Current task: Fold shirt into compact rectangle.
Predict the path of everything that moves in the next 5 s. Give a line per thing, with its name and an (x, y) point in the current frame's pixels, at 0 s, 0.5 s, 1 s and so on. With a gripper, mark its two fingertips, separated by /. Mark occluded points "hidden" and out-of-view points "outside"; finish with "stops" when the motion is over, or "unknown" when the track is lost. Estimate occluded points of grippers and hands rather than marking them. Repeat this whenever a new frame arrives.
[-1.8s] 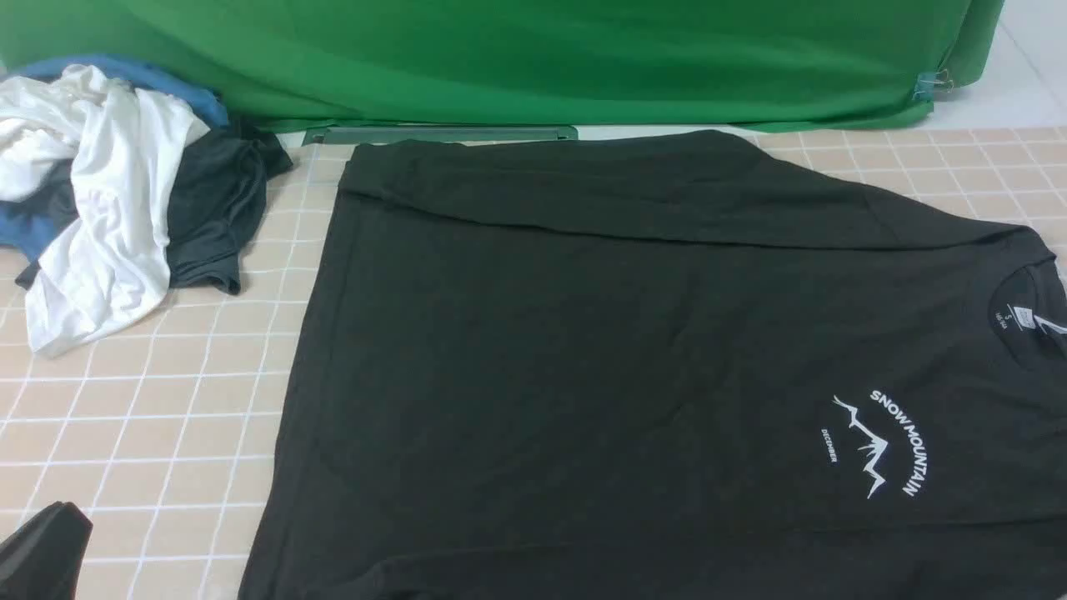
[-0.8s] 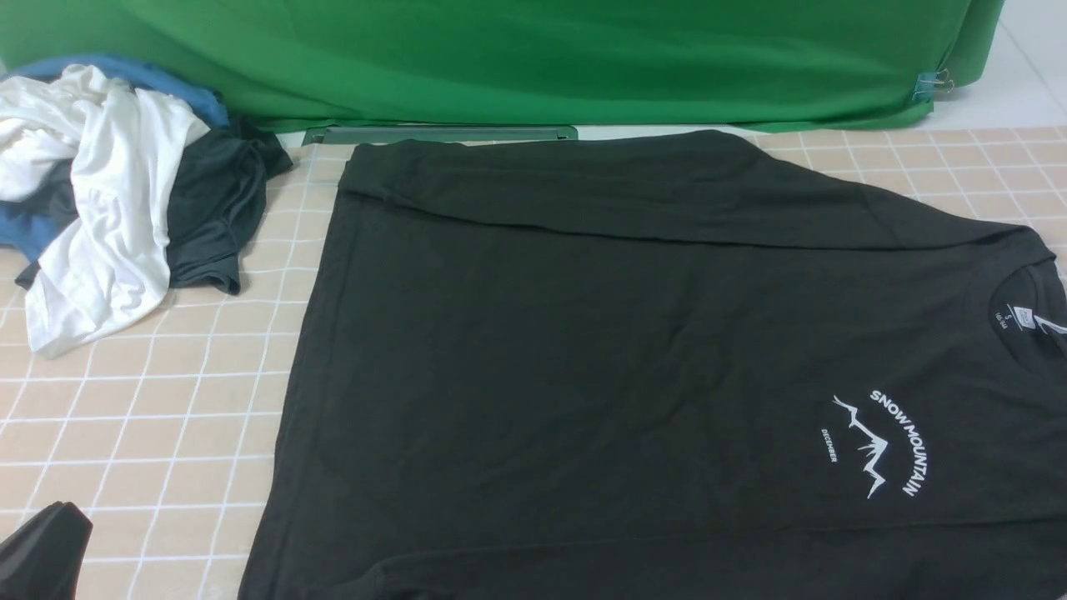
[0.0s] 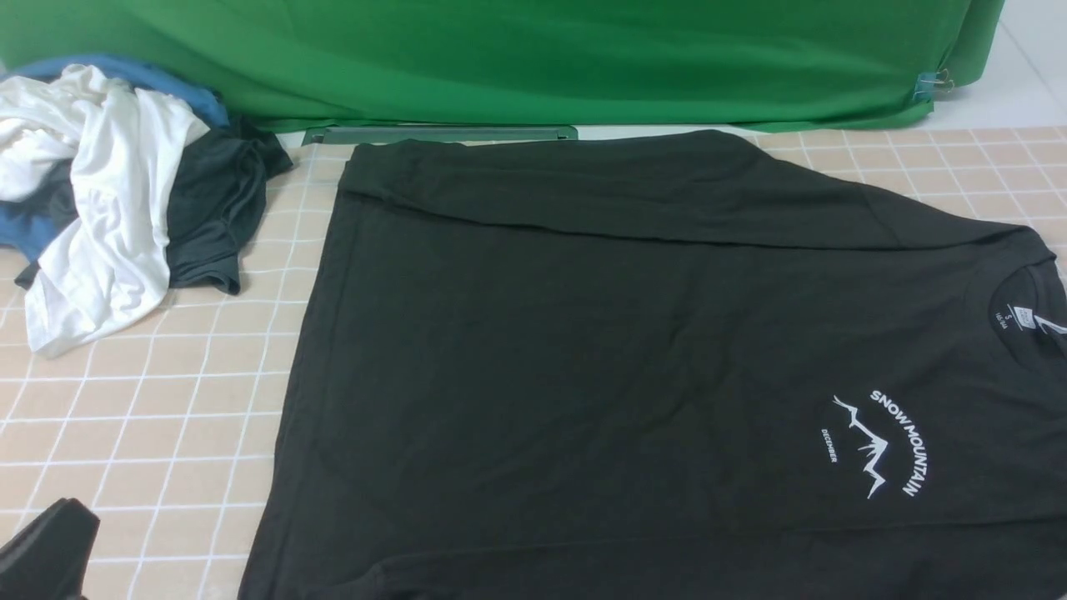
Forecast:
robot's left gripper: (62, 521)/(65, 520) (101, 492)/(101, 490) (108, 443)/(109, 441) (278, 579)/(281, 577) (277, 592)/(316, 587) (299, 593)/(355, 589) (317, 580)/(366, 576) (294, 594)/(345, 591) (307, 595)/(356, 594) outside (341, 430)/(345, 429)

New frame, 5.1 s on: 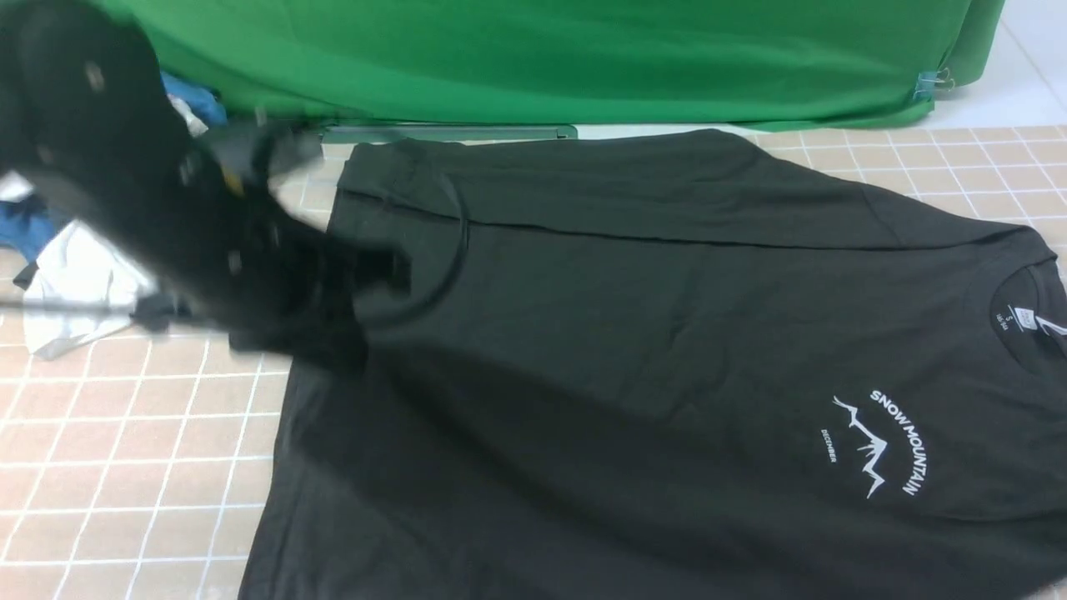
black long-sleeve shirt: (660, 378) (654, 374) (647, 369) (644, 367) (644, 367) (644, 367) (644, 367) (641, 372) (638, 378) stops
robot's left gripper: (341, 351)/(345, 351) (340, 238)/(344, 237) (352, 275)/(360, 273) (321, 167)/(368, 140) (382, 204)/(406, 175) (373, 195)/(382, 184) (372, 164)/(374, 163) (334, 111)/(336, 109) (313, 373)/(316, 372) (312, 421)/(323, 417) (252, 383)/(328, 362)

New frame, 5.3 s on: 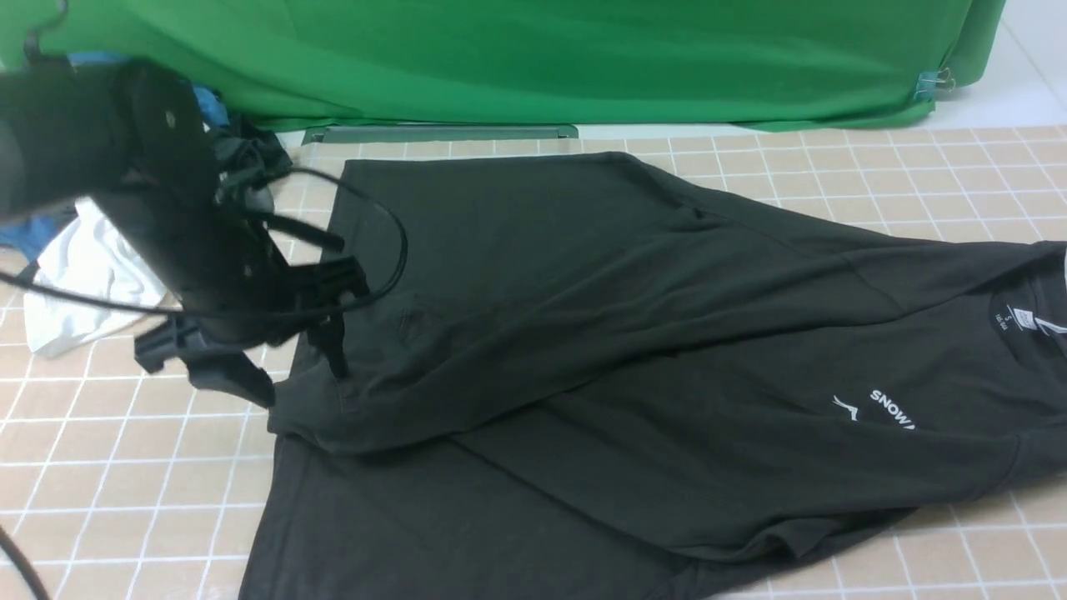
black long-sleeve shirt: (637, 382) (637, 382) (637, 382) (637, 382) (637, 382) (637, 382) (637, 382) (637, 382) (637, 382) (647, 396) (660, 411)
robot's left gripper: (275, 389)/(335, 370) (299, 416)/(304, 415) outside/(292, 598) outside outside (261, 561)/(266, 559) (253, 560)/(258, 559) (253, 558)/(257, 557) (256, 548)/(260, 546) (229, 569)/(234, 568) (240, 494)/(244, 493)

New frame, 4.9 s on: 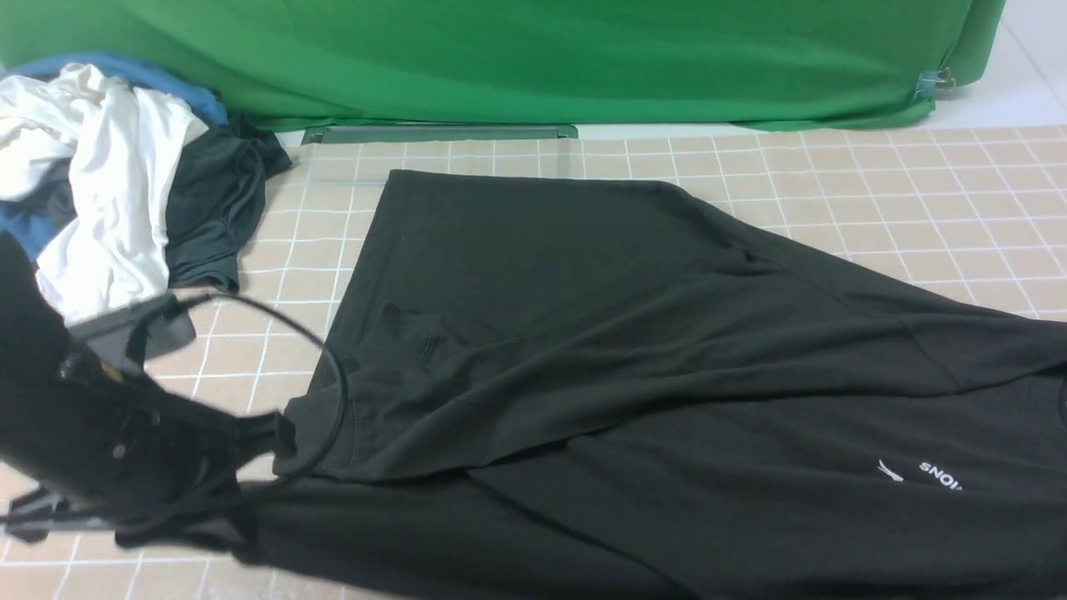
black long-sleeve shirt: (660, 413) (660, 409) (660, 410) (660, 411) (660, 412) (660, 411) (660, 410) (660, 408) (661, 407) (665, 407) (670, 376)
robot's left gripper: (231, 534)/(235, 532) (253, 499)/(258, 497) (261, 500)/(265, 499) (261, 500)/(266, 499) (262, 500)/(266, 499) (262, 501)/(266, 499) (262, 505)/(266, 503) (261, 509)/(265, 508) (262, 510)/(266, 508) (250, 529)/(255, 528) (298, 351)/(302, 349)
robot's right gripper: outside outside (1046, 534)/outside outside outside outside outside outside/(814, 546) (790, 574)/(792, 566) outside (855, 434)/(860, 429)

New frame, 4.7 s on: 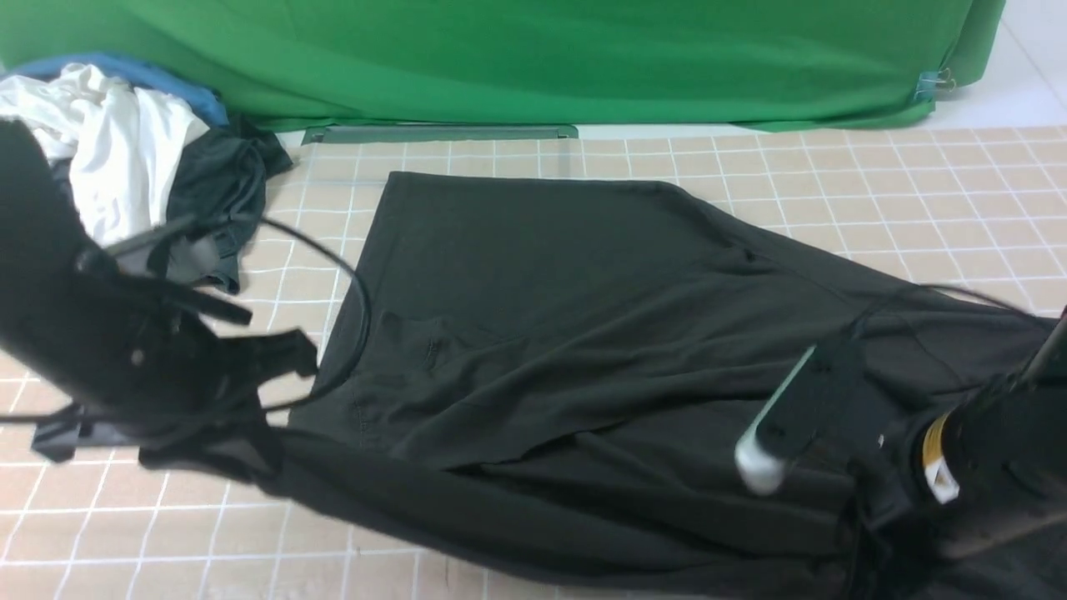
black long-sleeve shirt: (667, 407) (672, 348) (684, 300) (684, 298) (681, 289) (677, 272) (680, 280) stops
robot's left gripper: (257, 468)/(262, 467) (342, 269)/(346, 268) (381, 179)/(384, 177) (387, 214)/(389, 212) (401, 163)/(404, 161) (398, 108)/(401, 106) (362, 115)/(390, 88) (398, 207)/(414, 196) (421, 141)/(422, 140) (442, 234)/(443, 233) (446, 161)/(447, 161)
robot's right gripper: (864, 565)/(869, 559) (832, 351)/(837, 347) (802, 208)/(807, 205) (770, 194)/(786, 186) (801, 241)/(803, 240) (747, 202)/(750, 201) (754, 206)/(756, 205) (772, 206)/(775, 205) stops

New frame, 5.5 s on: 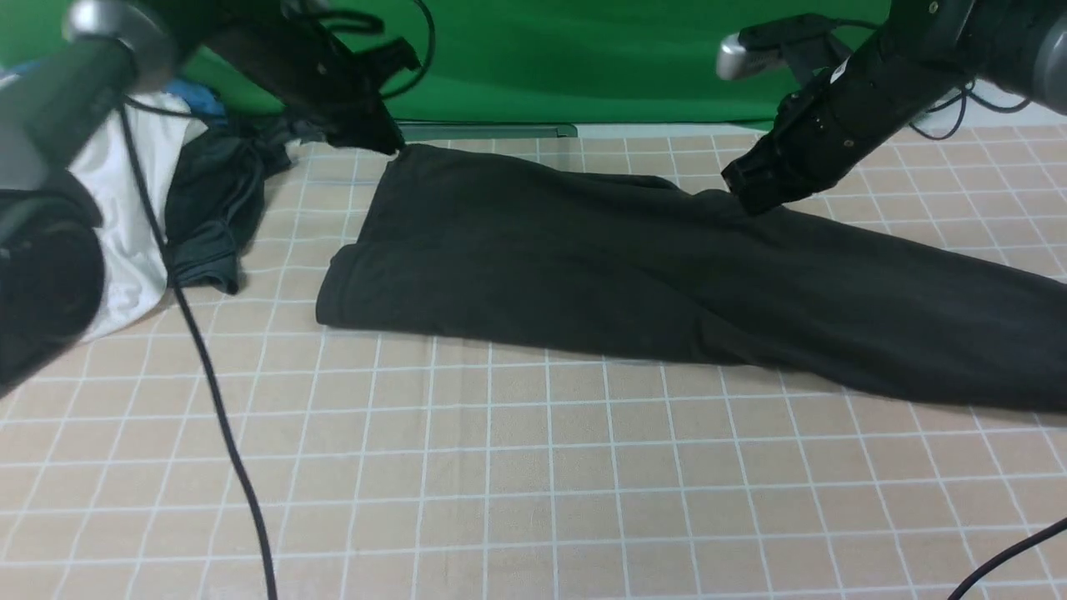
black long-sleeve shirt: (680, 278) (680, 278) (680, 278) (680, 278) (674, 294) (667, 310) (593, 367) stops
robot's left gripper: (398, 142)/(399, 141) (372, 173)/(373, 172) (343, 225)/(352, 221) (304, 307)/(366, 288) (344, 338)/(369, 330) (302, 396)/(305, 395) (212, 514)/(215, 514) (217, 503)/(220, 502) stops
robot's right gripper: (749, 220)/(751, 219) (726, 187)/(728, 186) (811, 110)/(813, 110) (921, 39)/(924, 38) (909, 198)/(912, 197) (994, 383)/(997, 383) outside (1006, 332)/outside (924, 350)/(990, 353) (957, 336)/(1029, 336) (949, 349)/(1017, 346)

